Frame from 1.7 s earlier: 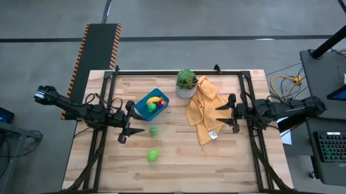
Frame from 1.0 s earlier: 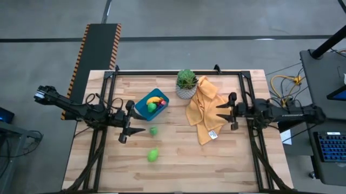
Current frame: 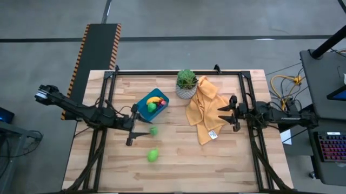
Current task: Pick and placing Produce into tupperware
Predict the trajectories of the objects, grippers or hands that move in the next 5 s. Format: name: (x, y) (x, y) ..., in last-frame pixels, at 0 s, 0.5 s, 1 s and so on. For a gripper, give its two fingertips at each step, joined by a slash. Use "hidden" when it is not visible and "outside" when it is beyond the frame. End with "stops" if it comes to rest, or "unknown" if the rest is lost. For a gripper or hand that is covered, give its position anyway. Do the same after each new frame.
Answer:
robot's left gripper: (152, 124)/(151, 133) (159, 119)/(159, 130) (163, 113)/(165, 128) (161, 112)/(165, 126) (152, 114)/(159, 126) (152, 122)/(160, 132) (152, 123)/(159, 134) (153, 126)/(159, 136) stops

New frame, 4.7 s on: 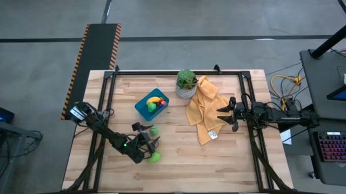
green oblong toy vegetable: (154, 131) (154, 131) (155, 131) (155, 131) (156, 132) (156, 150) (156, 150) (156, 143) (155, 131) (154, 123) (153, 113)
robot's left gripper: (154, 127)/(160, 137) (155, 128)/(159, 136) (155, 129)/(158, 135) (156, 128)/(159, 134) (157, 128)/(160, 136) (160, 145)/(158, 155) (157, 153)/(152, 163) (160, 140)/(159, 150) (156, 126)/(157, 135) (155, 119)/(157, 128) (154, 108)/(157, 116)

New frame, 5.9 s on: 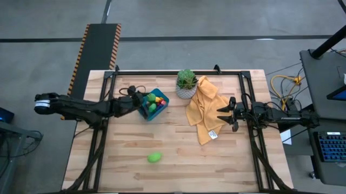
green oblong toy vegetable: (151, 98) (154, 94) (156, 93) (156, 93) (156, 93) (157, 95) (154, 99) stops
yellow toy banana: (154, 100) (154, 100) (154, 100) (154, 100) (154, 100) (150, 103) (145, 107) stops
green toy pepper: (152, 107) (152, 107) (151, 107) (151, 107) (151, 107) (150, 109) (146, 114) stops
robot's left gripper: (151, 94)/(155, 100) (155, 90)/(159, 96) (157, 90)/(161, 96) (156, 90)/(160, 95) (156, 90)/(160, 96) (156, 90)/(161, 97) (157, 88)/(162, 96) (155, 87)/(160, 97) (158, 101)/(159, 112) (156, 121)/(156, 134) (163, 133)/(162, 147)

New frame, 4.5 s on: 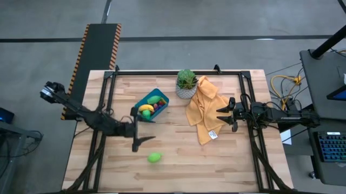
robot's left gripper: (156, 122)/(156, 135) (163, 134)/(162, 147) (169, 133)/(168, 151) (166, 132)/(167, 150) (158, 131)/(161, 147) (155, 136)/(159, 151) (151, 145)/(156, 159) (151, 148)/(155, 162) stops

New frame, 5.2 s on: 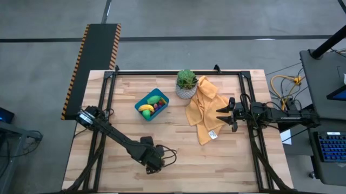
robot's left gripper: (153, 149)/(155, 162) (153, 150)/(155, 160) (153, 150)/(155, 159) (154, 150)/(156, 157) (159, 145)/(160, 153) (162, 134)/(163, 141) (160, 116)/(162, 124) (156, 101)/(158, 108) (159, 93)/(162, 100) stops

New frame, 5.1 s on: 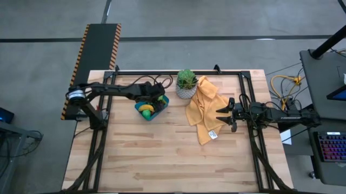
robot's left gripper: (157, 95)/(160, 101) (157, 96)/(160, 102) (163, 95)/(166, 103) (181, 104)/(181, 115) (171, 114)/(170, 123) (145, 111)/(145, 112) (131, 106)/(131, 106) (131, 108)/(131, 108) (136, 109)/(136, 109) (137, 111)/(137, 111) (138, 111)/(138, 111)

